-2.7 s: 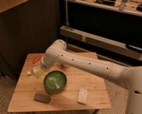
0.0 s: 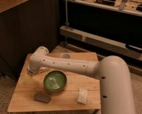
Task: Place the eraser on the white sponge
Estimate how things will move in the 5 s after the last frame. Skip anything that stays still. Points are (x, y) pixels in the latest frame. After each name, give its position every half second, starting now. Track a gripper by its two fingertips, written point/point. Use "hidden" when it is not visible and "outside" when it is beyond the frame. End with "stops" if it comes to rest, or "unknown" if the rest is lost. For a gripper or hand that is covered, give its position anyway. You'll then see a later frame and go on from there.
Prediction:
robot's right gripper: (33, 70)/(25, 83) (30, 72)/(21, 85) (28, 73)/(19, 86) (31, 79)/(22, 94) (39, 88)/(31, 104) (42, 91)/(34, 107) (41, 91)/(33, 106) stops

